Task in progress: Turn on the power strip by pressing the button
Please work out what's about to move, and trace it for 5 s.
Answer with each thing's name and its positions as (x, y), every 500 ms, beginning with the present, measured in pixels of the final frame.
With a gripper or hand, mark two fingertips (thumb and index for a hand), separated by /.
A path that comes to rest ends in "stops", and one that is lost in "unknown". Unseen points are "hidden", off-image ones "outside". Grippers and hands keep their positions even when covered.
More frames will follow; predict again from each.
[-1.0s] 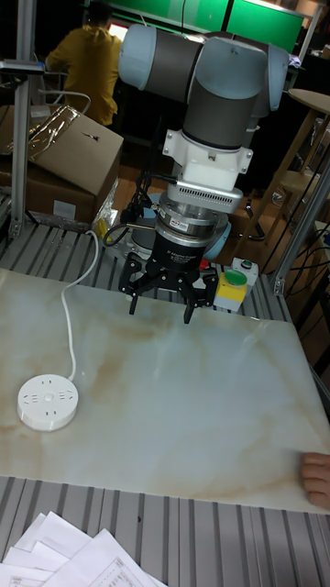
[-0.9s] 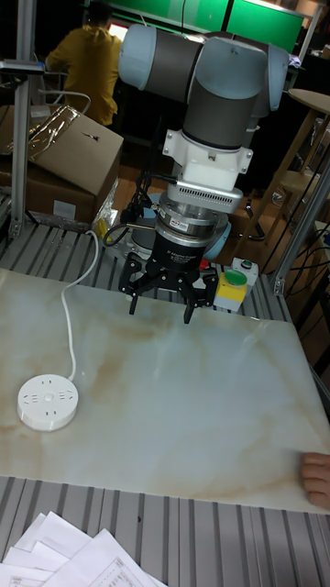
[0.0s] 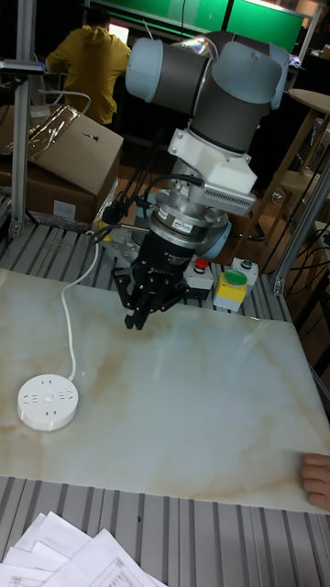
round white power strip: (48, 402) (48, 402) (48, 402) (48, 402) (48, 402) (48, 402) (118, 398) (146, 396) (147, 396) (146, 393) (147, 384)
black two-finger gripper: (129, 328)/(139, 329) (116, 327)/(123, 329) (105, 326)/(110, 330) (113, 319)/(118, 322) (92, 329)/(97, 332) (66, 341)/(71, 345) (54, 367)/(58, 371) (80, 375)/(85, 378) (132, 370)/(137, 373) (166, 372)/(170, 374) (165, 374)/(169, 377)
hand on the left: outside outside outside outside outside (160, 371)/(134, 350) (170, 371)/(154, 363) (176, 374)/(162, 369) (179, 379)/(161, 370) (178, 380)/(161, 371) (173, 371)/(163, 367)
hand on the right: (324, 460)/(306, 460) (324, 460)/(305, 460) (323, 460)/(305, 460) (322, 453)/(303, 456) (301, 415)/(286, 419) (276, 367)/(265, 373) (279, 369)/(267, 375) (281, 370)/(269, 376) stops

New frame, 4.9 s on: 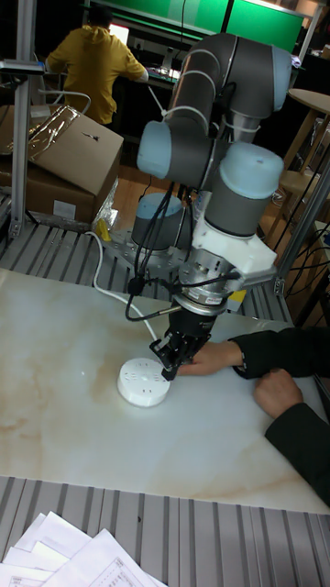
round white power strip: (144, 382) (159, 389) (144, 387) (135, 388) (130, 390) stops
black two-finger gripper: (166, 377)/(170, 379) (164, 364)/(168, 366) (164, 373)/(168, 375) (146, 378)/(149, 379) (131, 380)/(134, 381) (128, 384)/(131, 384) (124, 387)/(127, 386) (123, 388)/(126, 387) (122, 389)/(125, 388) (125, 371)/(128, 371) (114, 356)/(118, 358)
hand on the left: (173, 371)/(162, 368) (175, 368)/(167, 365) (168, 367)/(152, 363) (155, 367)/(141, 363) (146, 367)/(135, 363) (145, 368)/(135, 364) stops
hand on the right: (280, 371)/(269, 377) (280, 371)/(269, 377) (273, 370)/(266, 378) stops

